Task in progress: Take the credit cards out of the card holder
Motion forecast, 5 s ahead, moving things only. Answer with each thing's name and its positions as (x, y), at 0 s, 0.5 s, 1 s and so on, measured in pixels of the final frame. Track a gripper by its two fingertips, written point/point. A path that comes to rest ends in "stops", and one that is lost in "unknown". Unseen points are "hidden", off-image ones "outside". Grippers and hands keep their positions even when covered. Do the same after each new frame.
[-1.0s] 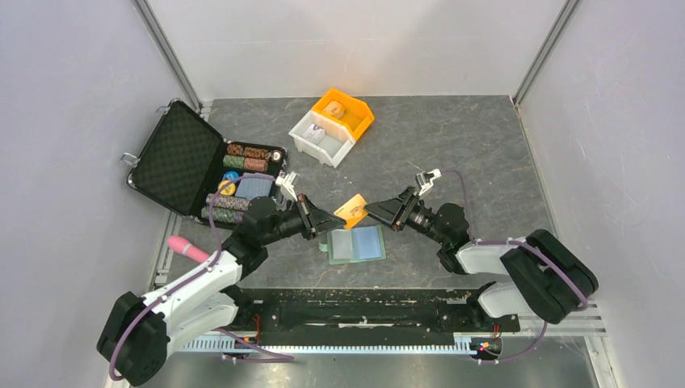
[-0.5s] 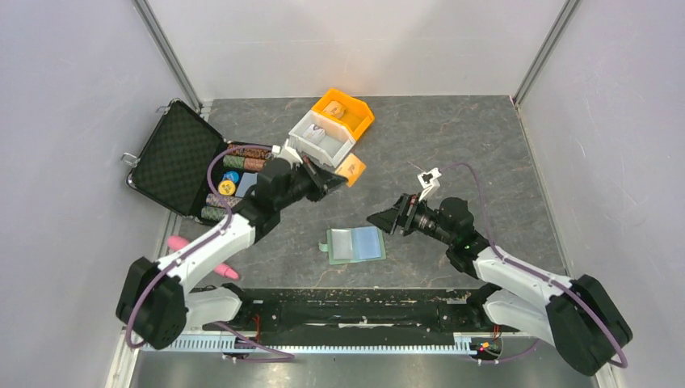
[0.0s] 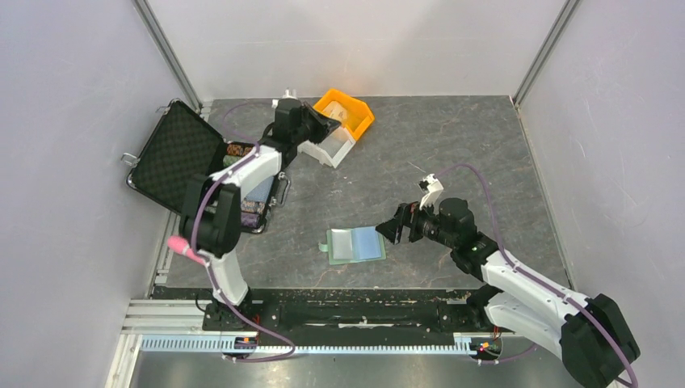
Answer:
orange credit card: (340, 129) (337, 113) stops
robot's left gripper: (339, 123)/(339, 123) (336, 108)/(336, 108) (335, 109)/(335, 109) (331, 107)/(331, 107) (331, 108)/(332, 107) (330, 104)/(330, 103) (328, 106)/(328, 106) (323, 107)/(324, 106) (321, 108)/(324, 103) (313, 108)/(329, 90) (295, 178)/(316, 165)
robot's right gripper: (377, 227)/(396, 219) (377, 223)/(398, 214) (377, 221)/(398, 213) (377, 220)/(400, 213) (379, 219)/(401, 212) (379, 219)/(402, 212) (379, 218)/(402, 211) (380, 217)/(404, 210) (381, 217)/(404, 210) (372, 177)/(390, 173) (365, 118)/(371, 115)

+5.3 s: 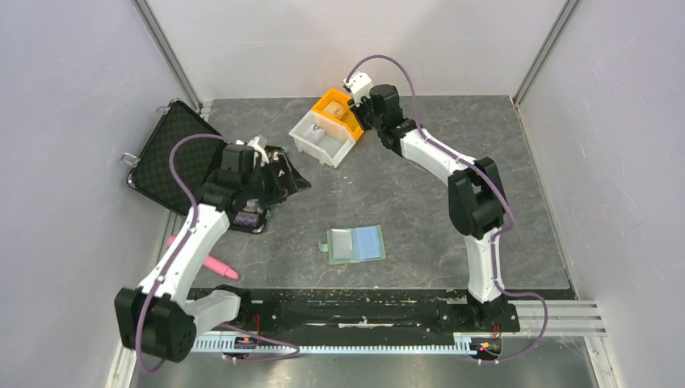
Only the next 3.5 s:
robot's left gripper: (286, 196)/(309, 185) (278, 212)/(301, 201) (266, 204)/(291, 194) (268, 203)/(293, 194) (275, 190)/(298, 185) (281, 190)/(303, 185) stops
robot's right gripper: (358, 113)/(364, 109) (352, 120)/(356, 117) (351, 115)/(355, 112) (365, 102)/(373, 98) (379, 160)/(403, 150) (396, 190)/(422, 181) (404, 191)/(431, 187) (405, 190)/(432, 186)

